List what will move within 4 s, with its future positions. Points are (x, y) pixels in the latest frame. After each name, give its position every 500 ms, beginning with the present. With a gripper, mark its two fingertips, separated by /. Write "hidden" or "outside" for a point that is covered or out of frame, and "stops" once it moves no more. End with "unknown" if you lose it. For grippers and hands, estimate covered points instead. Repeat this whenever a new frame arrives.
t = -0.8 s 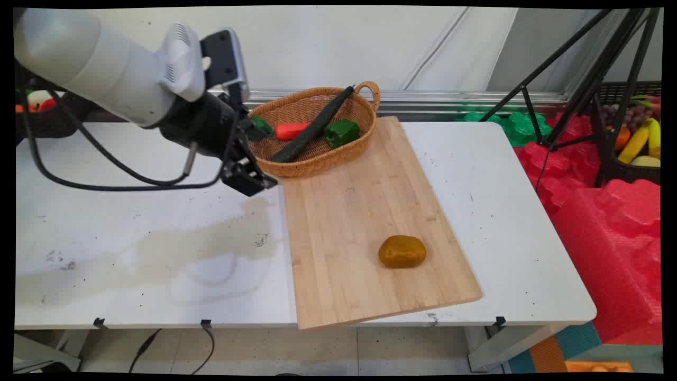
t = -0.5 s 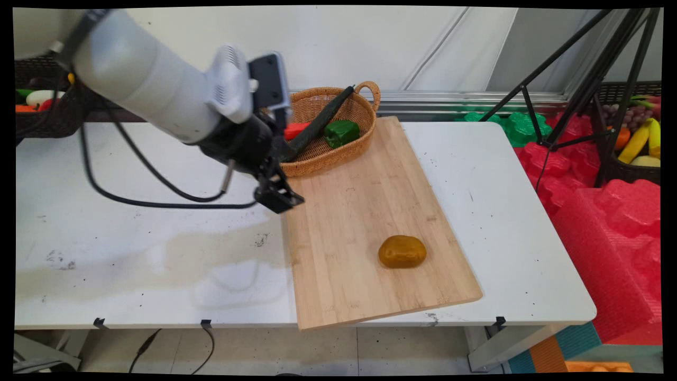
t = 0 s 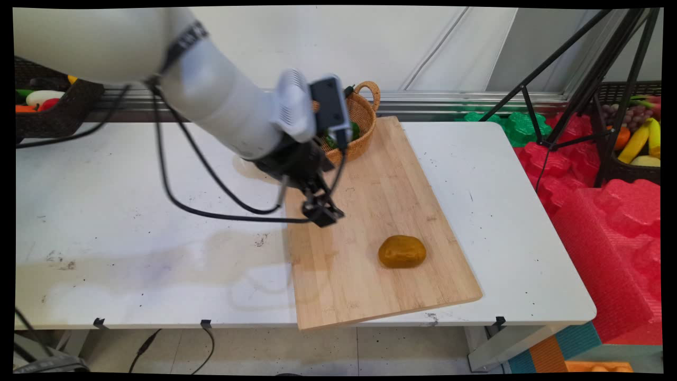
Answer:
brown potato: (402, 252) (402, 252) (402, 252) (402, 252) (399, 221) (396, 188) (394, 156) (360, 125) (331, 98)
black robot gripper: (333, 222)/(343, 215) (374, 246)/(379, 237) (393, 260)/(393, 240) (410, 274)/(405, 242) (408, 242)/(404, 213) (405, 208)/(401, 182) (402, 173)/(399, 150) (370, 137)/(367, 117) (342, 107)/(340, 89)

